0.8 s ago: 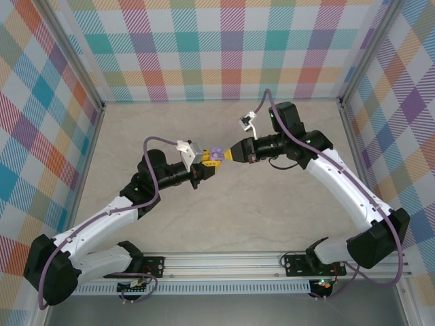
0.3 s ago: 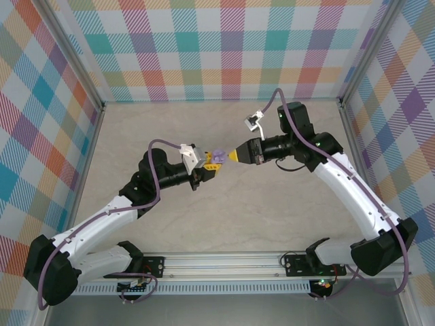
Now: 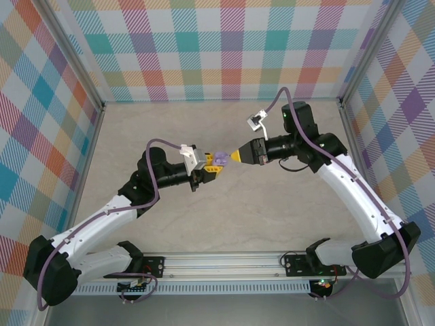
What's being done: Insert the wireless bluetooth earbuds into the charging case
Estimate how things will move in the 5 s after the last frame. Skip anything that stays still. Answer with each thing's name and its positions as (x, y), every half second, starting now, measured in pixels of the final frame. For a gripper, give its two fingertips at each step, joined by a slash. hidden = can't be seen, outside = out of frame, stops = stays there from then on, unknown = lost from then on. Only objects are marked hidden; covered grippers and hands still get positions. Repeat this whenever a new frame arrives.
purple charging case: (220, 159) (221, 157) (222, 156) (223, 157) (224, 159) (225, 159) (227, 158) (229, 158) (233, 157) (232, 150) (231, 157)
purple earbud: (224, 161) (224, 160) (226, 159) (226, 160) (227, 161) (228, 161) (230, 161) (233, 161) hidden hidden hidden
robot's left gripper: (220, 161)/(222, 166) (221, 159)/(222, 164) (221, 158)/(223, 163) (222, 159)/(224, 164) (224, 161)/(225, 166) (225, 162)/(227, 167) (226, 159)/(228, 164) (229, 162)/(229, 167) (234, 158)/(234, 162) (231, 152)/(234, 153) (228, 169)/(232, 169)
robot's right gripper: (234, 155)/(235, 155) (234, 158)/(235, 157) (233, 158)/(234, 158) (232, 159)/(233, 158) (232, 160)/(233, 160) (232, 161)/(236, 160) (244, 150)/(250, 148) (239, 153)/(240, 152) (240, 152)/(241, 152) (259, 148)/(263, 147) (264, 153)/(269, 153)

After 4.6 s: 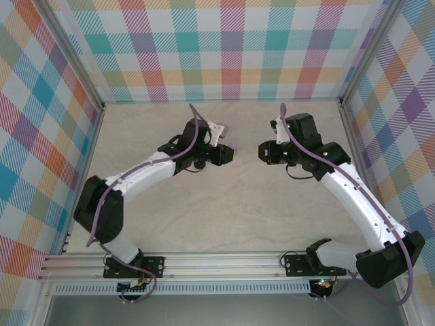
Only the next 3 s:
purple charging case: (232, 149) (230, 158) (229, 166) (228, 173) stops
robot's left gripper: (230, 153)/(233, 154) (228, 172)/(232, 172) (220, 173)/(233, 172) (182, 157)/(200, 157) (141, 167)/(165, 167) (144, 166)/(167, 167) (143, 161)/(165, 161)
robot's right gripper: (262, 149)/(266, 149) (264, 154)/(269, 153) (268, 155)/(277, 154) (296, 164)/(310, 164) (305, 169)/(320, 172) (300, 163)/(315, 165) (291, 160)/(313, 161)

